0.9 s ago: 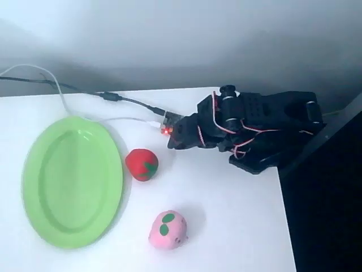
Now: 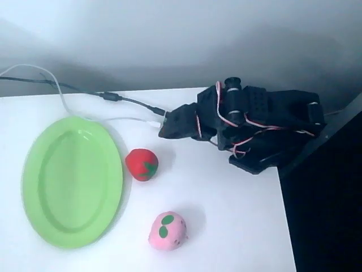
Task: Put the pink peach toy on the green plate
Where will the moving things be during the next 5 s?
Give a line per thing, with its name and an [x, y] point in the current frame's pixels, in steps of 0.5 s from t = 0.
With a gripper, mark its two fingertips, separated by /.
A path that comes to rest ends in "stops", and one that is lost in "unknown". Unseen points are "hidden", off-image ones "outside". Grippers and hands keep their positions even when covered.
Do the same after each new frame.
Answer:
pink peach toy: [167, 231] [167, 231] [167, 231] [167, 231] [167, 231] [166, 239] [153, 239] [88, 168] [87, 175] [86, 181] [89, 180]
gripper: [150, 133]/[150, 133] [121, 143]/[121, 143] [140, 224]/[165, 225] [151, 261]/[195, 252] outside/[191, 262] outside/[179, 271] outside [49, 171]/[57, 172] [46, 178]/[53, 178] [43, 184]/[71, 183] [42, 184]/[85, 181]

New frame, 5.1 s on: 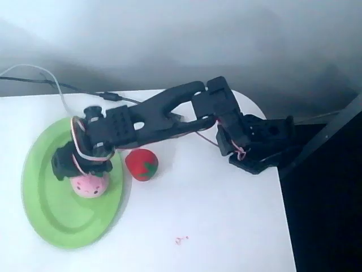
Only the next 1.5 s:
gripper: [36, 179]/[80, 177] [45, 124]/[48, 126] [133, 118]/[133, 118] [148, 138]/[148, 138]

